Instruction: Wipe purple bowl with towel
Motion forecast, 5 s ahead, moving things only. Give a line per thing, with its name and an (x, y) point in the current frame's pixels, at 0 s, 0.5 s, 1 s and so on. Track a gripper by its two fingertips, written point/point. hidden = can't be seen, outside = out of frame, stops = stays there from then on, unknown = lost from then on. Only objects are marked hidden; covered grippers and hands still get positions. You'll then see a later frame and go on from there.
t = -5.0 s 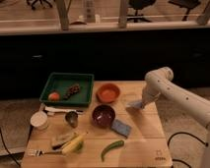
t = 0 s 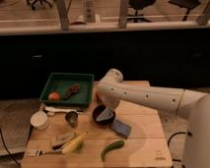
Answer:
blue-grey towel: (105, 115) (105, 114) (101, 113) (100, 116) (105, 120) (107, 116) (103, 114) (102, 118) (109, 118) (107, 115) (98, 113)
robot's right gripper: (111, 111)/(110, 110) (111, 110)/(110, 109) (105, 108)/(104, 107) (101, 114)/(99, 113) (111, 118)/(109, 118) (113, 109)/(112, 109) (104, 108)/(103, 108) (102, 115)/(100, 115) (114, 116)/(113, 115) (113, 110)/(112, 109) (98, 109)/(96, 108)

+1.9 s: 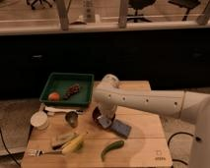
blue-grey towel: (105, 121) (109, 117) (103, 113) (102, 117) (107, 118) (108, 116) (100, 113) (101, 114) (107, 115) (107, 113) (101, 113)
robot's right gripper: (109, 118)/(107, 118) (114, 111)/(113, 111) (106, 108)/(105, 107) (101, 114)/(100, 114) (112, 117)/(110, 116) (115, 110)/(113, 110) (100, 108)/(99, 108) (97, 112)/(95, 112) (112, 113)/(111, 113) (113, 107)/(111, 107) (103, 108)/(101, 107)

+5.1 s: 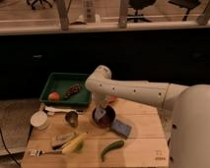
blue-grey towel: (100, 113) (103, 119) (110, 117) (107, 112) (103, 114) (105, 115) stops
robot's right gripper: (102, 109)/(101, 108) (105, 117)/(104, 117) (116, 114)/(115, 113) (110, 107)/(109, 107) (106, 110)/(104, 109) (108, 111)/(107, 111) stops

